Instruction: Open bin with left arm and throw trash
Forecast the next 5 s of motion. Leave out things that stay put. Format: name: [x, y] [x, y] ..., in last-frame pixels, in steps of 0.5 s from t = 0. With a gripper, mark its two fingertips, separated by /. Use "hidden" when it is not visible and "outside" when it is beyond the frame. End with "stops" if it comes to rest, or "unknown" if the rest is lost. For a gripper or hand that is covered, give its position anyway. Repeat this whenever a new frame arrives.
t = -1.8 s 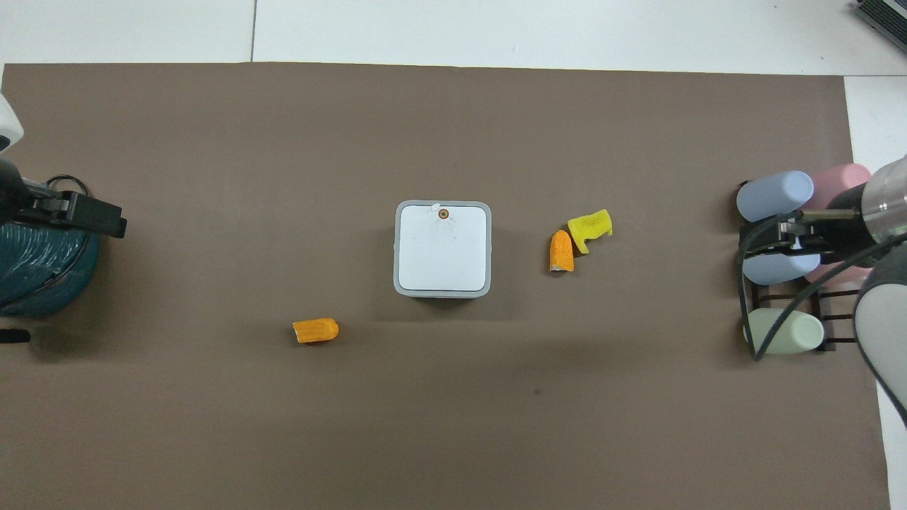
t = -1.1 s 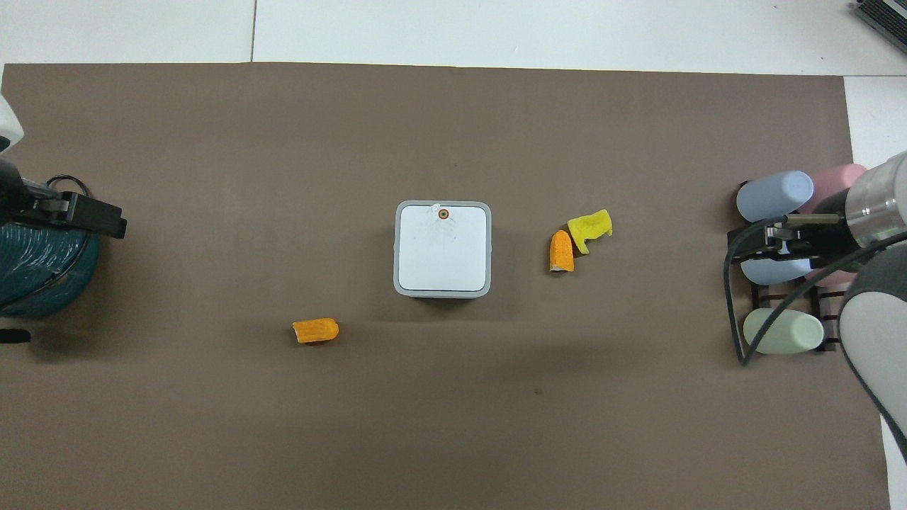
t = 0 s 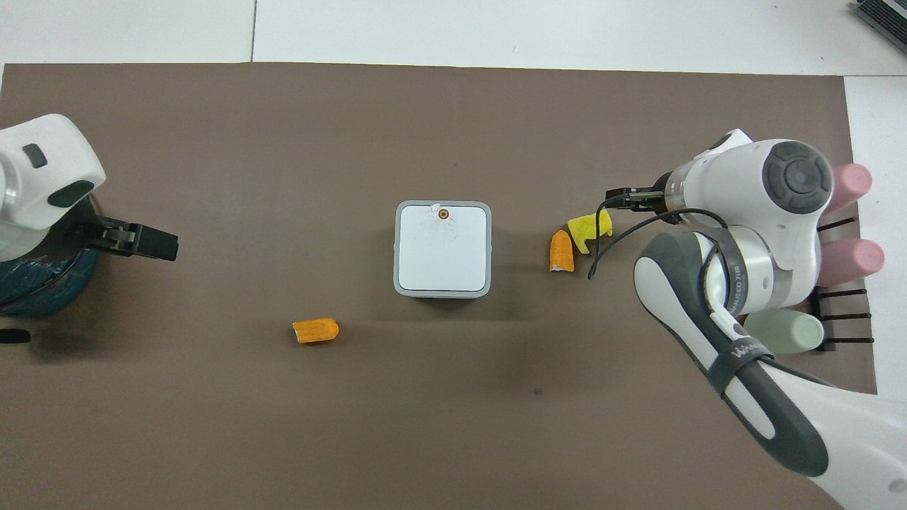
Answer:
white bin lid: [444, 248] [444, 248] [444, 248] [444, 248] [444, 248] [444, 248] [443, 267] [442, 278] stops
yellow peel scrap: [590, 228] [590, 228] [590, 228] [594, 228] [602, 221] [623, 205] [613, 200] [531, 204] [460, 203] [434, 215] [441, 230]
robot's left gripper: [170, 249]/[98, 239] [277, 245]/[212, 243] [356, 238]/[325, 238] [395, 228]/[395, 228] [427, 222]/[426, 222] [444, 220]/[443, 220] [414, 210]/[414, 210] [332, 193]/[321, 193] [312, 233]/[267, 207] [287, 266]/[266, 216] [315, 322]/[310, 269]
robot's right gripper: [665, 203]/[614, 202] [636, 223]/[588, 224] [634, 230]/[587, 230] [626, 231]/[594, 232] [614, 222]/[613, 222] [637, 199]/[637, 199] [647, 200]/[646, 200] [548, 205]/[548, 205] [472, 207]/[471, 207] [448, 221]/[447, 221] [457, 238]/[446, 235]

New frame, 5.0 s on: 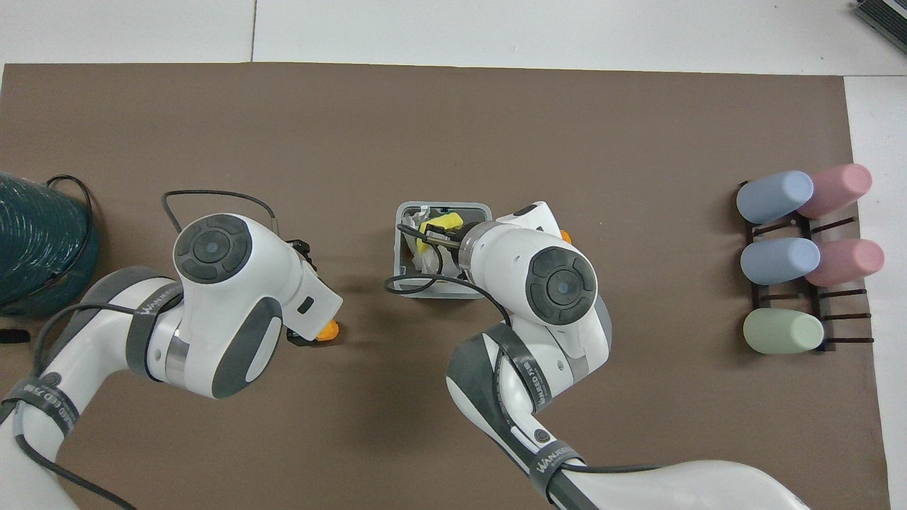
yellow peel scrap: [441, 229] [439, 237] [460, 243] [472, 246] stops
orange carrot piece: [316, 330] hidden hidden hidden [320, 305] [393, 239] [424, 244] [451, 258] [456, 265] stops
orange carrot tip: [561, 251] hidden hidden [561, 251] [561, 251] [560, 246] [563, 227] [536, 218] [496, 223] [469, 236] [454, 242]
robot's left gripper: [314, 320]/[309, 267] [314, 348]/[312, 298] [315, 351]/[311, 311] [316, 344]/[314, 323] [314, 289]/[307, 266] [351, 227]/[329, 213] [444, 232]/[418, 231] [462, 230]/[403, 230] [367, 190]/[304, 201] [166, 186]/[96, 197] [55, 223]/outside
robot's right gripper: [456, 237]/[447, 235] [484, 242]/[434, 228] [555, 226]/[501, 210] [600, 244]/[550, 240] [589, 258]/[543, 254] [568, 254]/[550, 253] [569, 232]/[550, 231] [539, 227]/[518, 224] [503, 234]/[482, 231] [484, 235]/[461, 232] [503, 245]/[448, 236]

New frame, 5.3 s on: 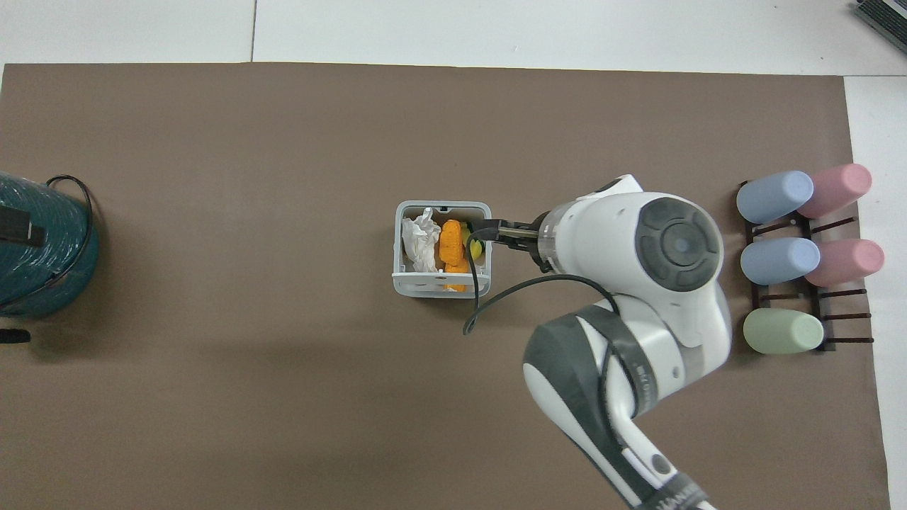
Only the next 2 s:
robot's left gripper: [31, 236]/outside [115, 232]/[34, 236] [133, 233]/[56, 238] [100, 224]/[21, 229] [96, 216]/[17, 221]
robot's right gripper: [554, 245]/[498, 234] [691, 248]/[629, 238] [811, 235]/[737, 220] [811, 252]/[734, 241] [805, 258]/[729, 248]

